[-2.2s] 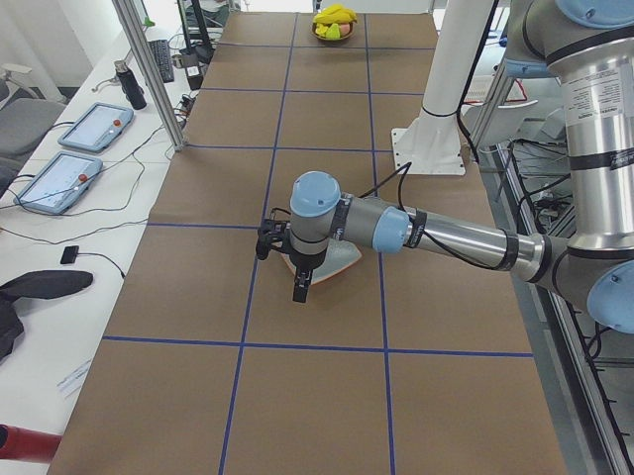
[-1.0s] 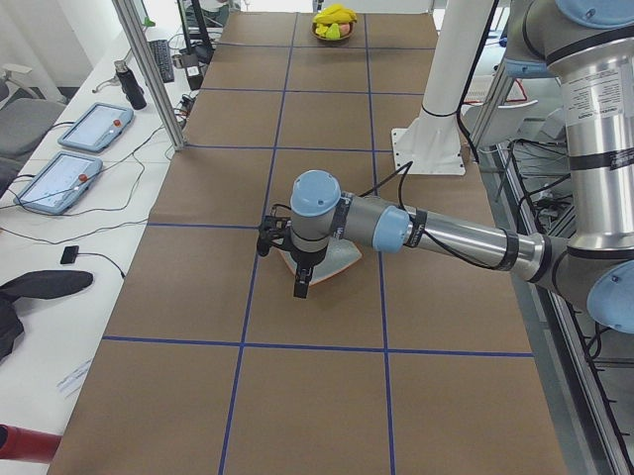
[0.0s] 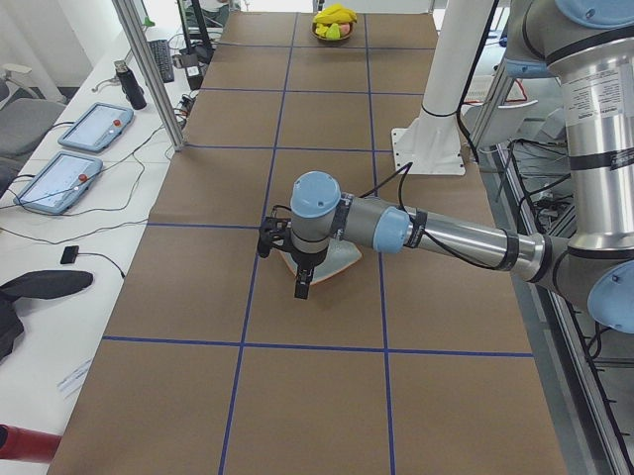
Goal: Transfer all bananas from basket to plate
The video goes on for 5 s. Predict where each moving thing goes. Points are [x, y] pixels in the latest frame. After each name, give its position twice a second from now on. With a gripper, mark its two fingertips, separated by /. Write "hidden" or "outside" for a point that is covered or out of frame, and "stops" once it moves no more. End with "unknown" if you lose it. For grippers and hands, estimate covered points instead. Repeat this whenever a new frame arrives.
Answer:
robot's right gripper: [321, 11]/[320, 3] [324, 11]/[322, 2] [330, 11]/[329, 1] [342, 16]/[340, 4] [347, 18]/[344, 4] [348, 21]/[346, 7] [348, 23]/[347, 9] [347, 25]/[346, 11] stops

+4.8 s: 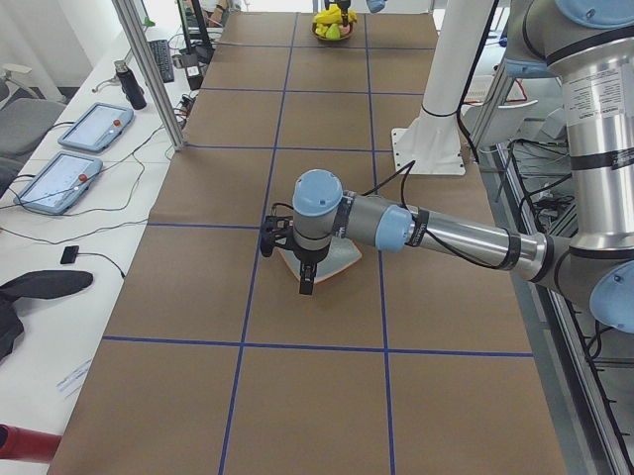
yellow banana: [332, 18] [332, 17] [332, 16] [331, 11] [324, 13] [311, 17] [297, 19] [284, 20] [279, 28] [285, 43] [291, 58]
robot's left gripper: [305, 289]/[310, 256] [306, 287]/[310, 254] [307, 284]/[312, 251] [307, 283]/[311, 250] [305, 281]/[309, 248] [290, 261]/[293, 228] [271, 215]/[271, 185] [271, 172]/[267, 145] [267, 159]/[262, 132] [274, 147]/[267, 121] [289, 123]/[277, 99]
robot's right gripper: [347, 27]/[345, 14] [347, 25]/[346, 17] [345, 24]/[344, 17] [342, 17]/[341, 10] [334, 18]/[333, 12] [320, 25]/[320, 21] [306, 25]/[307, 24] [295, 22]/[296, 22] [288, 33]/[290, 33] [288, 49]/[292, 51] [299, 66]/[301, 70]

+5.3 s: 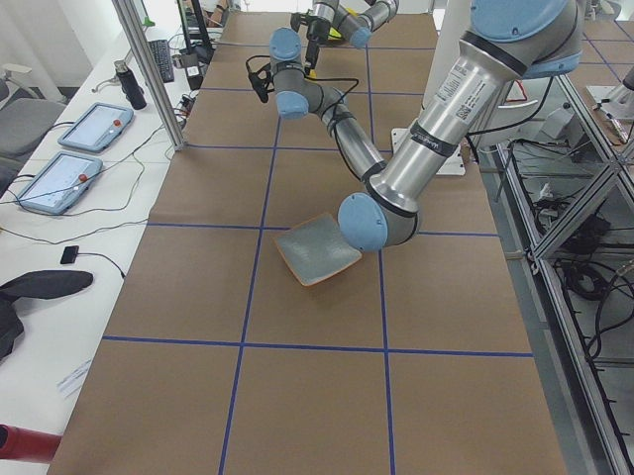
yellow banana: [295, 67] [302, 72] [307, 75] [308, 72] [308, 70] [308, 69] [307, 68] [308, 68] [310, 68] [314, 67] [316, 94]
robot's left gripper: [292, 107]/[279, 84] [288, 103]/[276, 79] [288, 98]/[276, 74] [293, 87]/[279, 63] [298, 83]/[284, 59] [302, 82]/[289, 59] [304, 80]/[292, 58] [304, 80]/[293, 59] [304, 76]/[296, 63] [305, 76]/[299, 66] [306, 104]/[300, 94]
robot's right gripper: [306, 74]/[306, 78] [317, 80]/[315, 83] [321, 77]/[318, 81] [320, 69]/[318, 75] [322, 70]/[319, 76] [322, 70]/[319, 76] [322, 69]/[319, 75] [323, 69]/[320, 75] [324, 69]/[321, 76] [326, 60]/[320, 74] [324, 57]/[318, 71]

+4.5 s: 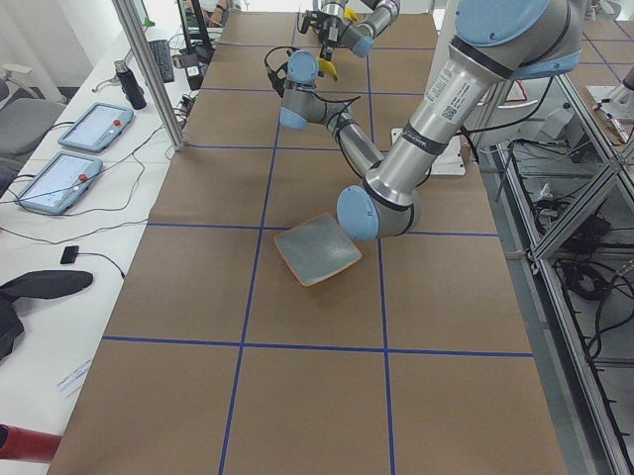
yellow banana: [314, 66] [316, 94] [318, 158] [316, 192] [313, 214] [311, 236] [311, 246] [313, 249] [315, 250] stops
robot's left gripper: [304, 76]/[299, 65] [306, 103]/[300, 93] [302, 160]/[297, 149] [312, 218]/[308, 207] [316, 244]/[311, 233] [314, 252]/[309, 241] [316, 257]/[310, 247] [317, 261]/[310, 251] [321, 269]/[309, 249] [320, 257]/[306, 233] [314, 236]/[301, 211]
robot's right gripper: [326, 60]/[320, 75] [324, 57]/[318, 71] [311, 59]/[308, 68] [302, 56]/[301, 63] [300, 56]/[300, 63] [300, 56]/[300, 62] [299, 56]/[300, 62] [299, 55]/[300, 61] [299, 52]/[299, 60] [297, 49]/[298, 56] [289, 34]/[290, 37]

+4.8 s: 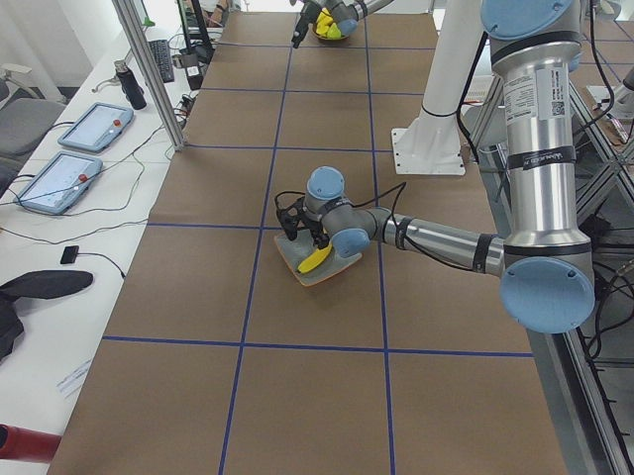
yellow banana: [328, 13] [328, 13] [328, 13] [328, 13] [328, 13] [328, 13] [328, 13] [328, 12] [328, 12] [326, 10] [311, 6]
robot's left gripper: [315, 243]/[303, 218] [311, 235]/[300, 210] [309, 237]/[300, 211] [309, 238]/[300, 211] [308, 238]/[299, 211] stops
robot's right gripper: [293, 41]/[295, 47] [289, 27]/[289, 27] [299, 14]/[298, 9] [318, 4]/outside [332, 2]/outside [340, 6]/[330, 1] [341, 7]/[333, 3] [343, 8]/[334, 5] [343, 10]/[335, 7] [339, 8]/[335, 6] outside

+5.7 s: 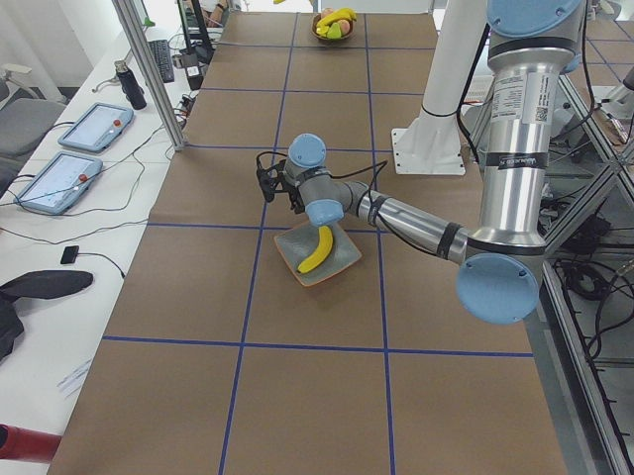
yellow banana: [289, 0] [284, 12] [280, 23] [275, 34] [271, 45] [276, 54] [281, 63] [286, 71] [299, 68] [307, 67] [310, 68]
robot's left gripper: [294, 208]/[284, 182] [278, 170]/[267, 145] [274, 145]/[263, 119] [280, 135]/[268, 111] [285, 125]/[272, 101] [287, 123]/[275, 100] [291, 107]/[277, 84] [291, 90]/[276, 67] [292, 82]/[276, 60] [294, 80]/[277, 58] [297, 79]/[280, 57]
robot's right gripper: outside [295, 5]/[294, 9] [291, 19]/[289, 23] [286, 29]/[285, 32] [281, 42]/[280, 43] [281, 65]/[280, 65] [288, 68]/[288, 70] [297, 67]/[297, 71] [308, 61]/[307, 67] [313, 60]/[312, 67] [315, 61]/[313, 69]

